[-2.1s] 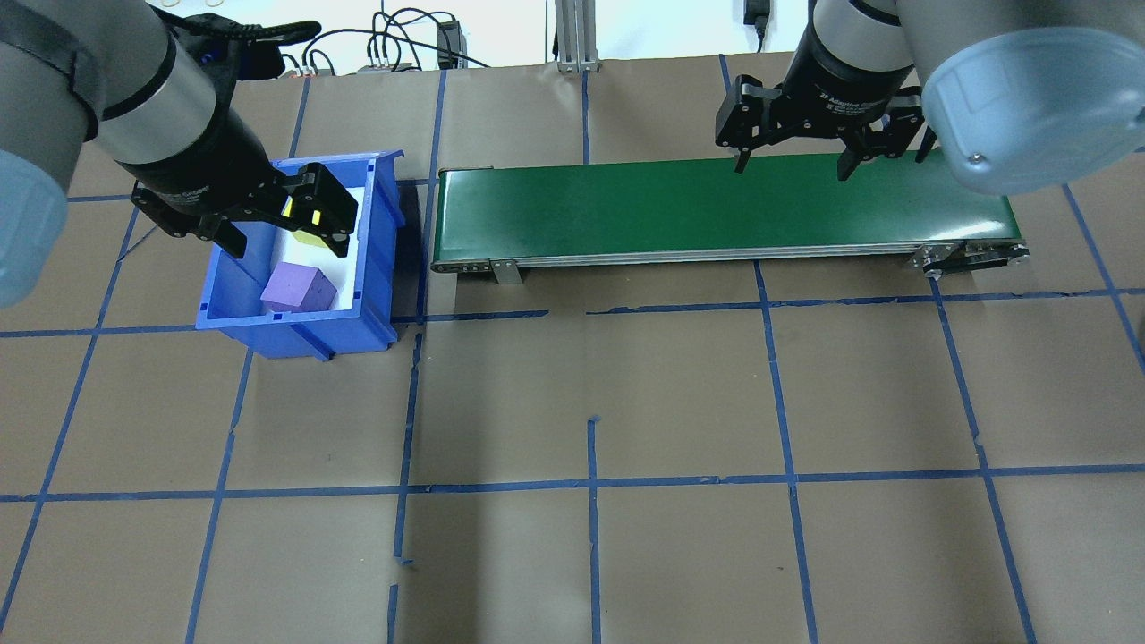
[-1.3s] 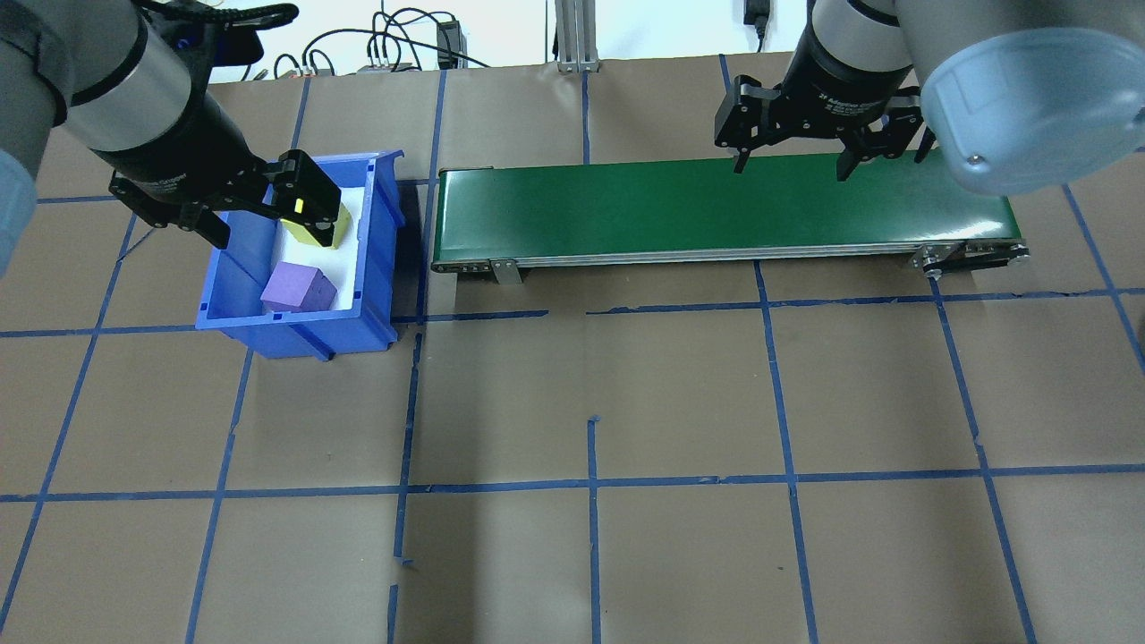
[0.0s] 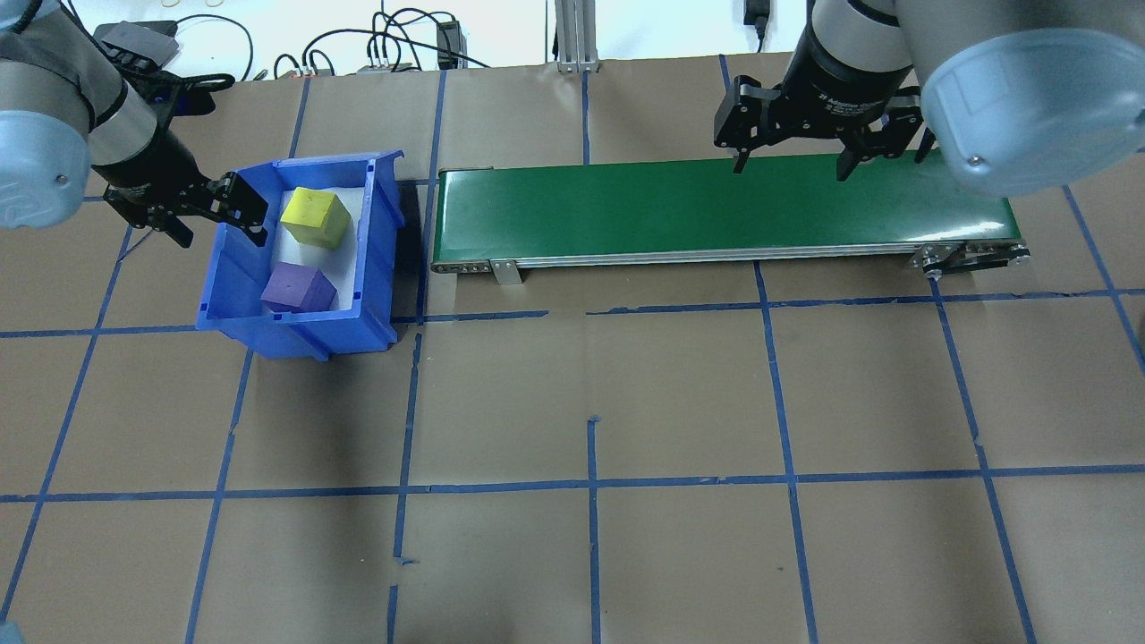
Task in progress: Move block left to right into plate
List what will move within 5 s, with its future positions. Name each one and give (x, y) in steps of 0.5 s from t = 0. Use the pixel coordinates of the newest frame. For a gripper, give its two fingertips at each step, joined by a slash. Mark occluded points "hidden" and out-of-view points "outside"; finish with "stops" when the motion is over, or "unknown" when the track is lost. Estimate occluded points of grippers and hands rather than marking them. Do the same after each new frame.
purple block: (297, 290) (297, 290) (297, 290) (297, 290) (297, 289) (284, 264) (277, 192) (348, 168) (474, 198) (495, 204) (513, 208)
robot's left gripper: (188, 240)/(259, 240) (223, 242)/(289, 247) (245, 236)/(306, 248) (260, 253)/(317, 266) (289, 288)/(315, 294) (281, 271)/(302, 276) (264, 164)/(289, 172) (374, 163)/(397, 169) (456, 188)/(509, 198) (456, 183)/(520, 195) (391, 138)/(460, 155)

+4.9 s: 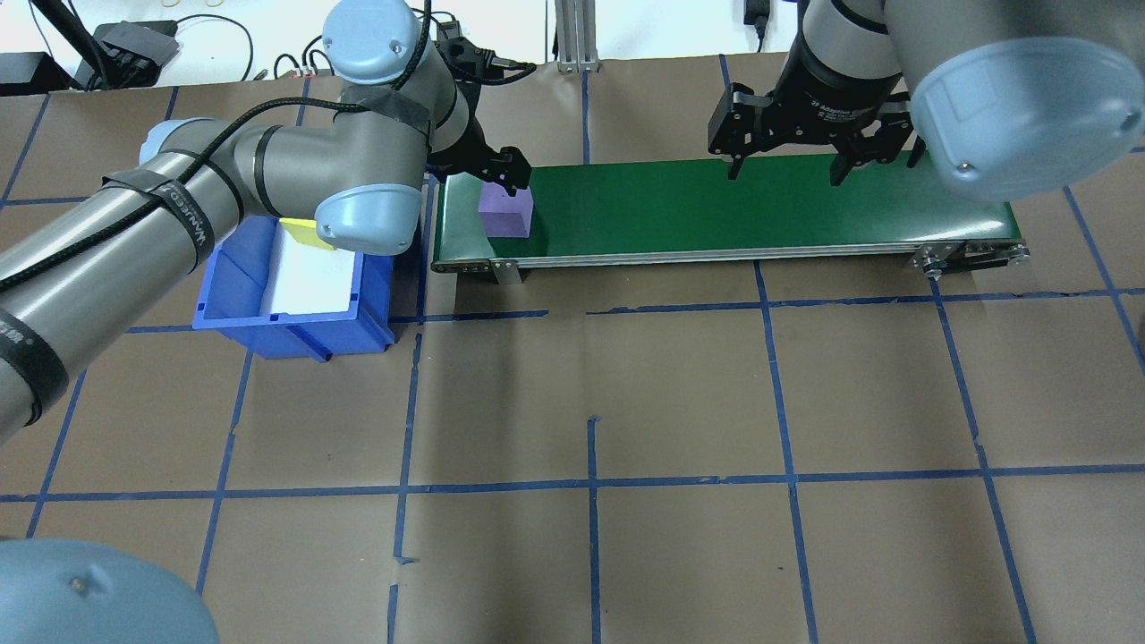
purple block: (506, 209) (538, 205) (564, 204) (587, 203) (610, 202) (634, 200) (658, 199) (682, 199) (706, 197) (724, 196) (753, 195)
yellow block: (315, 218) (315, 218) (315, 218) (315, 218) (315, 218) (312, 204) (302, 145) (382, 156) (433, 193) (455, 200) (479, 202)
robot's left gripper: (416, 151)/(483, 167) (268, 123)/(338, 143) (245, 165)/(305, 189) (272, 191)/(326, 213) (295, 204)/(331, 219) (298, 205)/(325, 215) (279, 137)/(310, 152) (370, 146)/(401, 160) (426, 187)/(453, 199) (429, 180)/(482, 201) (404, 165)/(461, 189)
robot's right gripper: (733, 172)/(829, 178) (740, 170)/(836, 176) (787, 157)/(882, 154) (856, 139)/(952, 139) (928, 130)/(1025, 140) (1040, 114)/(1129, 148) (1089, 118)/outside (1049, 119)/(1122, 147) (989, 127)/(1039, 153) (950, 163)/(990, 183) (916, 213)/(953, 236)

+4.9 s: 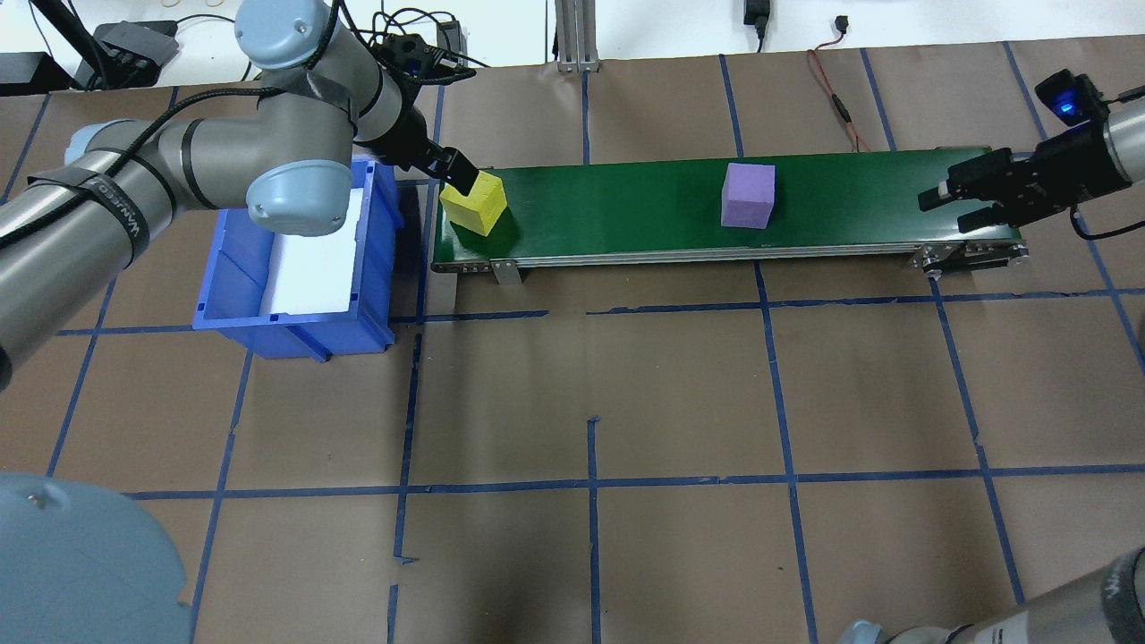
purple block: (748, 195) (772, 194) (791, 193) (815, 192) (843, 191) (865, 191) (891, 191) (960, 179) (1099, 207) hidden hidden
yellow block: (474, 202) (497, 200) (516, 198) (538, 197) (565, 196) (589, 195) (612, 194) (635, 193) (655, 192) (680, 191) (699, 190)
robot's left gripper: (415, 167)/(470, 190) (357, 179)/(426, 197) (311, 234)/(397, 236) (300, 253)/(388, 257) (307, 283)/(394, 289) (319, 286)/(407, 293) (316, 276)/(405, 283) (307, 264)/(398, 271) (278, 244)/(368, 246) (265, 229)/(357, 230) (255, 211)/(350, 211)
robot's right gripper: (923, 203)/(960, 224) (914, 210)/(951, 230) (934, 159)/(972, 181) (917, 153)/(959, 177) (850, 147)/(897, 176) (838, 166)/(881, 191) (859, 197)/(886, 208) (929, 183)/(958, 188) (1093, 213)/(1124, 209) outside outside

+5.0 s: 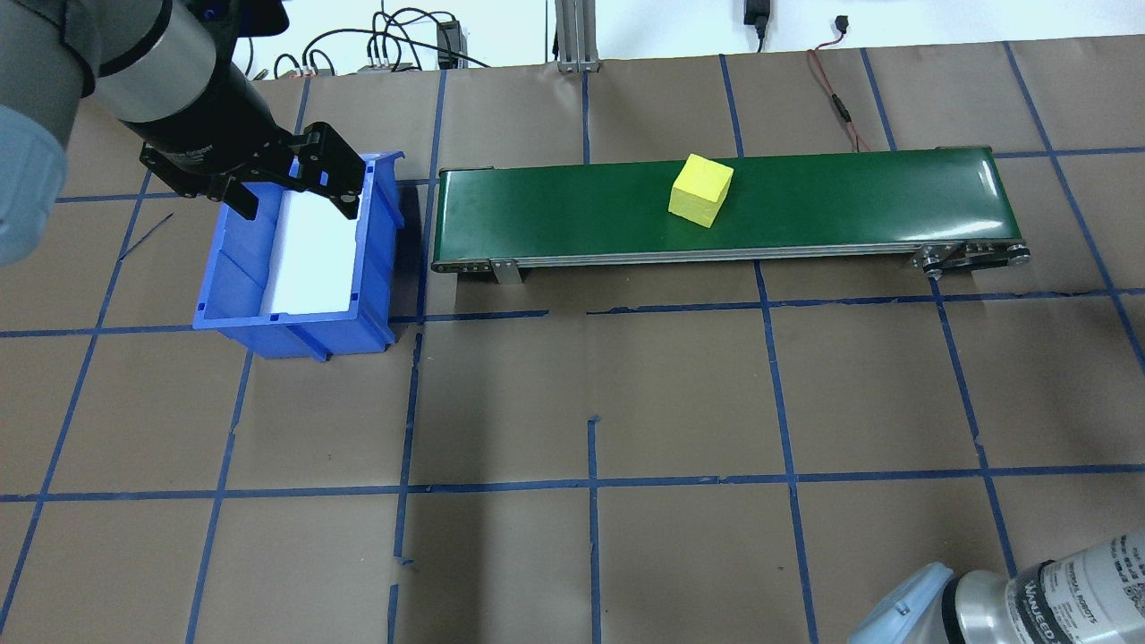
yellow block: (699, 190) (722, 189) (751, 188) (775, 187) (799, 186) (822, 186) (837, 185) (845, 182) (974, 196) (1140, 293) hidden
robot's left gripper: (256, 211)/(350, 212) (266, 221)/(359, 223) (271, 222)/(364, 224) (269, 217)/(363, 219) (260, 218)/(356, 221) (266, 220)/(361, 222) (284, 214)/(377, 214) (285, 213)/(378, 212) (274, 204)/(369, 203) (265, 201)/(361, 201) (264, 200)/(359, 202)
robot's right gripper: outside outside outside (1030, 189)/(1091, 185) (893, 168)/(957, 179) (832, 150)/(892, 179) (813, 161)/(862, 193) (821, 182)/(841, 194) (956, 193)/(980, 200) outside outside

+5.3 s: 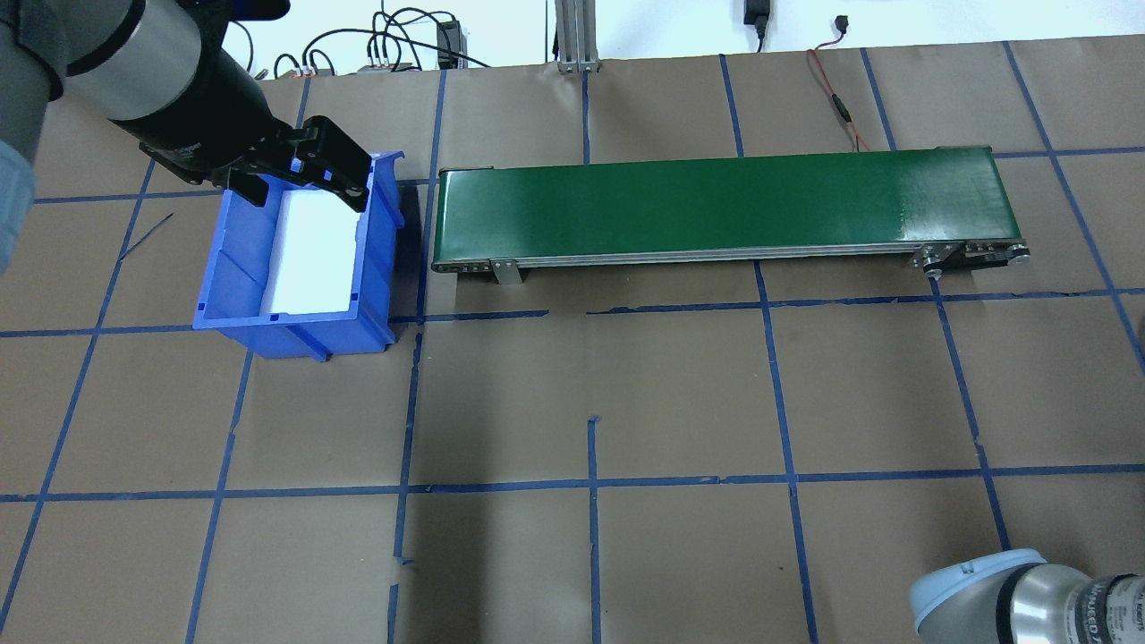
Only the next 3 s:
robot's left gripper: (265, 197)/(359, 203) (266, 196)/(359, 202) (210, 193)/(313, 208) (182, 226)/(287, 248) (182, 226)/(287, 248) (184, 231)/(289, 252) (220, 235)/(319, 252)
robot's right gripper: outside outside outside (1114, 271)/outside (879, 262)/(987, 266) (785, 233)/(891, 239) (780, 209)/(885, 215)

